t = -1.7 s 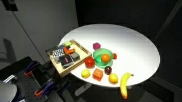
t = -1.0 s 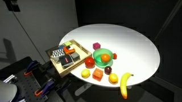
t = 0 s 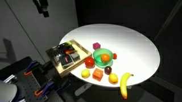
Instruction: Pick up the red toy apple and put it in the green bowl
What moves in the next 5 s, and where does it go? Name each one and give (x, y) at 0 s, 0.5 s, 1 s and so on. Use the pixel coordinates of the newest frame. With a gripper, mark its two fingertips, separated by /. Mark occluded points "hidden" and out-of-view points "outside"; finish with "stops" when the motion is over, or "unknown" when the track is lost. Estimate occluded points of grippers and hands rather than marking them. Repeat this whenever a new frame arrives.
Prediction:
gripper: (46, 18)/(42, 14) (60, 21)/(53, 16) (71, 27)/(62, 23) (83, 33)/(73, 29) (87, 35)/(76, 31) (86, 39)/(76, 34) (85, 54)/(75, 48) (87, 63)/(79, 56) (90, 67)/(81, 60) (91, 67)/(82, 60) (92, 66)/(83, 60)

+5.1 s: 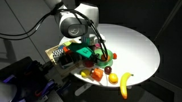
red toy apple: (90, 62) (90, 62) (91, 62) (93, 63) (93, 62) (93, 59) (94, 52) (96, 48) (98, 49) (100, 50) (101, 51)
green bowl: (103, 57) (103, 57) (104, 56) (106, 55) stops
red toy strawberry: (114, 56) (114, 56) (114, 56) (114, 56) (115, 56) (115, 56) (115, 56) (115, 56) (118, 56) (120, 56) (122, 56)
gripper: (93, 65)/(83, 60) (97, 64)/(86, 60) (98, 64)/(87, 61) (97, 63)/(88, 61) (98, 63)/(89, 61) (98, 61)/(89, 57) (99, 54)/(90, 50) (101, 50)/(93, 46) (104, 50)/(96, 45) (107, 50)/(97, 45) (107, 51)/(98, 46)

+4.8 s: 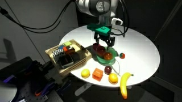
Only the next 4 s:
red toy strawberry: (122, 56) (121, 56) (120, 56) (119, 56) (118, 55) stops
gripper: (107, 50)/(98, 46) (107, 50)/(97, 45) (104, 48)/(95, 42) (102, 44)/(92, 38) (98, 38)/(88, 33) (91, 33)/(81, 28) (85, 26)/(73, 21) (77, 20)/(66, 15) (76, 21)/(65, 16)

